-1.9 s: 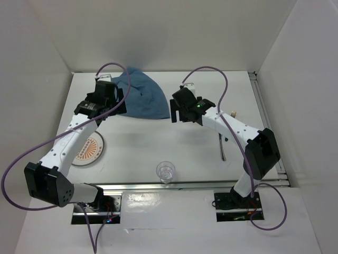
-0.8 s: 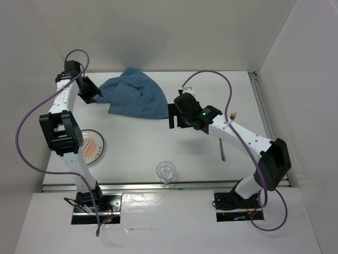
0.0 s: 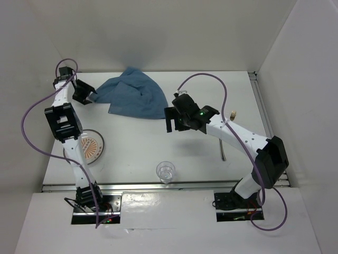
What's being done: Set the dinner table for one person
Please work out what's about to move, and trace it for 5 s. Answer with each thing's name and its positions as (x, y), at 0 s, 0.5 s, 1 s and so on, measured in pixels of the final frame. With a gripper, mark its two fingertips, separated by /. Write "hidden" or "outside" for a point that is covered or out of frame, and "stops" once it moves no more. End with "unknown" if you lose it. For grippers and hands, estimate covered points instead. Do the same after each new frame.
blue cloth placemat: (135, 96) (135, 96) (135, 96) (133, 100) (135, 105) (135, 105) (135, 105) (136, 105) (137, 102) (150, 107) (165, 78)
robot's left gripper: (91, 102)/(96, 94) (91, 100)/(94, 92) (94, 97)/(94, 97) (92, 93)/(92, 93) (101, 96)/(101, 96) (102, 98)/(102, 98) (102, 98)/(102, 98) (103, 98)/(103, 98) (101, 95)/(101, 95) (116, 102)/(116, 102) (124, 67)/(124, 67)
robot's right gripper: (168, 128)/(184, 126) (168, 130)/(185, 128) (168, 132)/(185, 130) (159, 121)/(177, 119) (126, 143)/(141, 138) (111, 142)/(126, 133) (113, 133)/(125, 123) (122, 120)/(122, 120) (152, 100)/(152, 100) (187, 102)/(187, 102) (202, 52)/(202, 52)

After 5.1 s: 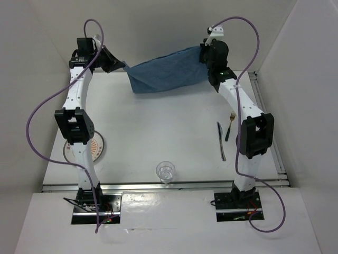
blue cloth placemat: (168, 71) (162, 96) (158, 117) (158, 117) (158, 117) (160, 117) (160, 117) (160, 117) (160, 100) (156, 83) (161, 87)
robot's left gripper: (124, 65)/(124, 65) (111, 95)/(115, 91) (99, 118)/(104, 113) (110, 154)/(118, 147) (114, 147)/(118, 141) (118, 140)/(118, 140) (117, 141)/(117, 141) (117, 142)/(117, 142) (116, 108)/(116, 108) (90, 65)/(90, 65) (107, 63)/(107, 63)
robot's right gripper: (202, 49)/(202, 49) (201, 91)/(208, 90) (197, 109)/(214, 110) (188, 135)/(197, 139) (187, 137)/(197, 142) (190, 143)/(200, 151) (196, 143)/(203, 152) (199, 140)/(201, 143) (199, 104)/(199, 104) (215, 64)/(215, 64) (212, 58)/(212, 58)

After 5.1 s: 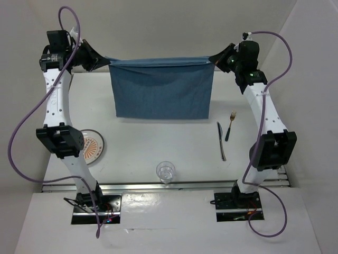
blue cloth placemat: (162, 87) (161, 74) (163, 103) (164, 110) (166, 114) stops
robot's left gripper: (108, 62)/(108, 62) (112, 73)/(112, 73) (118, 120)/(118, 120) (105, 134)/(117, 124) (121, 111)/(126, 108) (128, 122)/(134, 120) (124, 119)/(133, 116) (95, 110)/(104, 104) (89, 119)/(99, 111) (84, 107)/(95, 99) (82, 96)/(93, 87)
robot's right gripper: (211, 58)/(211, 58) (210, 62)/(210, 62) (206, 119)/(206, 119) (204, 123)/(214, 132) (209, 112)/(209, 112) (208, 122)/(208, 122) (208, 106)/(215, 109) (184, 109)/(192, 110) (150, 134)/(163, 131) (115, 137)/(126, 135) (99, 143)/(109, 141)

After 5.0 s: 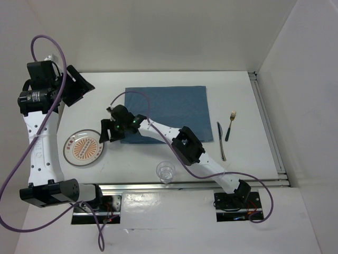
orange patterned plate: (84, 148) (84, 148) (84, 149) (87, 141) (123, 105) (161, 110) (164, 113) (167, 112) (167, 113) (167, 115) (167, 115)
robot's left gripper: (82, 95)/(93, 87) (84, 97)/(95, 88) (85, 98)/(96, 89) (84, 95)/(95, 86) (84, 95)/(95, 86) (86, 97)/(96, 88) (86, 97)/(97, 88) (86, 97)/(97, 88) (86, 97)/(97, 88) (87, 97)/(97, 89) (93, 100)/(104, 93)
robot's right gripper: (100, 143)/(110, 141) (95, 145)/(103, 144) (99, 144)/(99, 144) (105, 135)/(105, 135) (143, 104)/(143, 104) (177, 111)/(177, 111) (180, 113)/(180, 113) (183, 114)/(183, 114) (182, 115)/(182, 115) (178, 108)/(187, 116) (184, 89)/(196, 94)

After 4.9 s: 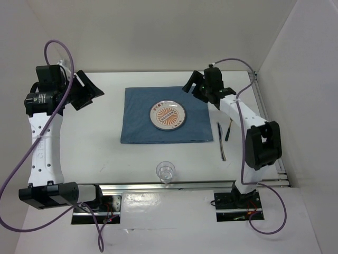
clear drinking glass: (166, 172) (166, 172) (166, 172) (172, 142) (178, 110) (189, 90) (193, 90) (198, 89) stops
robot's left gripper: (92, 100)/(103, 92) (96, 102)/(107, 94) (99, 103)/(110, 96) (99, 103)/(110, 96) (100, 107)/(111, 100) (101, 107)/(112, 100) (101, 108)/(112, 102) (101, 109)/(112, 102) (100, 109)/(111, 102) (100, 108)/(111, 101) (103, 108)/(114, 102)
robot's right gripper: (183, 89)/(195, 96) (166, 145)/(182, 141) (173, 171)/(185, 167) (171, 169)/(175, 168) (173, 129)/(173, 129) (199, 91)/(199, 91) (206, 89)/(206, 89) (205, 90)/(205, 90) (197, 88)/(210, 92) (213, 70)/(227, 76) (225, 136)/(230, 139)

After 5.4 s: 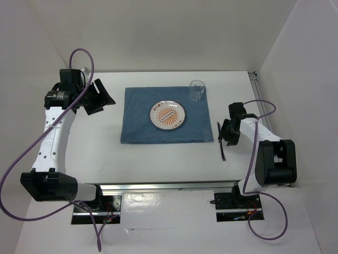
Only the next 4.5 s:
silver table knife: (221, 141) (220, 141) (219, 141) (218, 132) (211, 122) (201, 118) (198, 120) stops
robot's left gripper: (103, 108)/(114, 102) (103, 108)/(114, 102) (103, 107)/(114, 101) (103, 107)/(114, 100) (102, 106)/(114, 100) (102, 106)/(114, 100) (101, 107)/(113, 100) (101, 107)/(112, 101) (107, 110)/(119, 105) (123, 118)/(136, 115)
robot's right gripper: (220, 141)/(227, 144) (217, 144)/(223, 146) (218, 144)/(221, 145) (218, 144)/(218, 144) (216, 117)/(217, 117) (201, 124)/(202, 124) (198, 124)/(199, 124) (198, 123)/(199, 123) (195, 115)/(203, 116) (226, 126)/(235, 130)

